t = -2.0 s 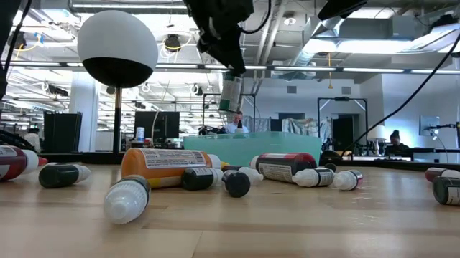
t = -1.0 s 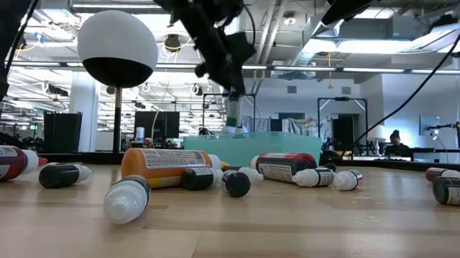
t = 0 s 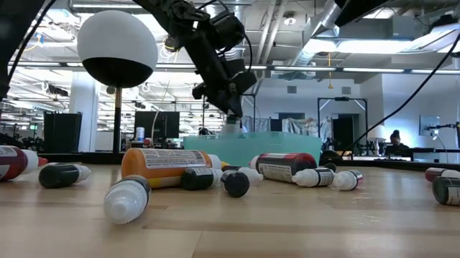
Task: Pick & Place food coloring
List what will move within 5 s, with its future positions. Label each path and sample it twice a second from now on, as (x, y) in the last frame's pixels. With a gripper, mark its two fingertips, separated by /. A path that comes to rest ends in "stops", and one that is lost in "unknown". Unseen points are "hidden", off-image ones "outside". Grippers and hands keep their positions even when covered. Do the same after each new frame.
green food coloring bottle: (230, 131) (228, 136) (227, 139) stops
robot's left gripper: (233, 116)/(239, 116) (232, 122)/(239, 122) (226, 133)/(233, 134) (229, 131)/(235, 131) (228, 131)/(236, 132) (227, 131)/(236, 132) (229, 117)/(239, 117) (226, 63)/(233, 61) (167, 1)/outside (117, 14)/outside (80, 72)/(77, 57)
robot's right gripper: (337, 25)/(337, 25) (339, 22)/(339, 22) (339, 22)/(339, 22) (339, 22)/(339, 22) (339, 22)/(339, 22) (339, 22)/(339, 22) (338, 21)/(338, 21) (336, 19)/(336, 19) (335, 18)/(335, 18) (307, 14)/(307, 14) (284, 52)/(284, 52)

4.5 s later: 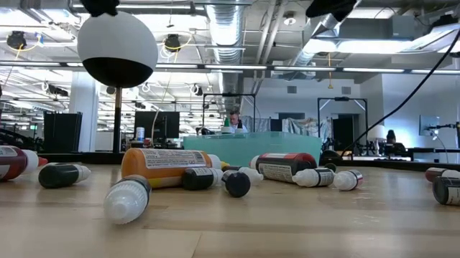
red food coloring bottle: (9, 163) (9, 163) (9, 163) (1, 163) hidden hidden hidden hidden hidden (14, 163) (33, 162)
robot's left gripper: (117, 14)/outside (80, 72)/(77, 57) (50, 101)/(58, 88) (7, 149)/(21, 140) (30, 107)/(45, 96) outside outside outside outside outside (2, 154)/outside
robot's right gripper: (307, 14)/(307, 14) (284, 52)/(284, 52) (316, 76)/(316, 76) (331, 80)/(331, 80) (329, 81)/(329, 81) (328, 79)/(328, 79) (328, 79)/(328, 79) (327, 79)/(327, 79) (327, 79)/(327, 79) (325, 77)/(325, 77) (322, 75)/(322, 75)

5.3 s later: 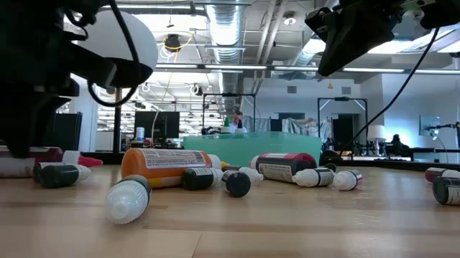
robot's left gripper: (33, 152)/(20, 157) (56, 156)/(48, 157) (79, 157)/(74, 156) (82, 159)/(77, 157) (68, 181)/(60, 183) (67, 175)/(59, 175) stops

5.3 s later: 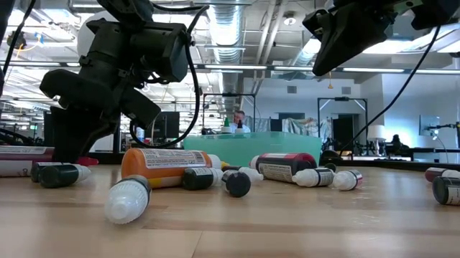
red food coloring bottle: (35, 161) (37, 161) (61, 161) (140, 128) (180, 102) (211, 77) (202, 73) (193, 69) (182, 61) (178, 50) (213, 39)
robot's left gripper: (64, 174)/(59, 174) (71, 175)/(66, 176) (101, 171)/(99, 171) (175, 127)/(176, 126) (211, 91)/(215, 92) (226, 64)/(232, 65) (228, 58)/(235, 60) (218, 57)/(225, 59) (187, 48)/(194, 52) (183, 35)/(190, 38) (208, 30)/(216, 32)
robot's right gripper: (316, 75)/(316, 75) (316, 75)/(316, 75) (316, 75)/(316, 75) (316, 75)/(316, 75) (319, 77)/(319, 77) (322, 78)/(322, 78) (344, 70)/(344, 70) (363, 76)/(363, 76) (360, 75)/(360, 75) (356, 71)/(356, 71) (355, 70)/(355, 70)

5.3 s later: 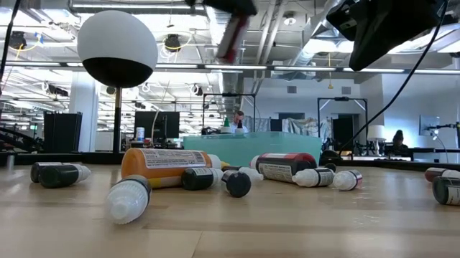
red food coloring bottle: (234, 33) (251, 18) (268, 3) (268, 3) (263, 5) (261, 7) (264, 10) (274, 20) (266, 40) (258, 57) (235, 83)
robot's left gripper: (249, 15)/(256, 12) outside outside outside outside outside outside outside (276, 25)/(279, 21) (271, 36)/(274, 32) (238, 62)/(242, 60)

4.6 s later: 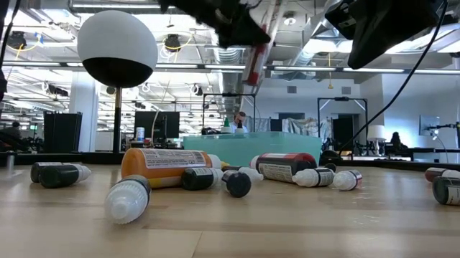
red food coloring bottle: (257, 60) (229, 88) (211, 105) (213, 107) (210, 117) (208, 127) (211, 136) (212, 137) (213, 139) stops
robot's left gripper: (267, 43)/(270, 40) (232, 72)/(237, 69) (214, 89)/(220, 88) (217, 89)/(222, 87) (215, 96)/(221, 93) (210, 110)/(217, 109) (216, 121)/(223, 120) (215, 122)/(222, 122) (211, 123)/(219, 123) (212, 132)/(220, 132) (213, 131)/(220, 131)
robot's right gripper: (353, 68)/(353, 68) (350, 68)/(350, 68) (334, 70)/(334, 70) (330, 67)/(330, 67) (330, 67)/(330, 67) (335, 88)/(335, 88) (332, 86)/(332, 86) stops

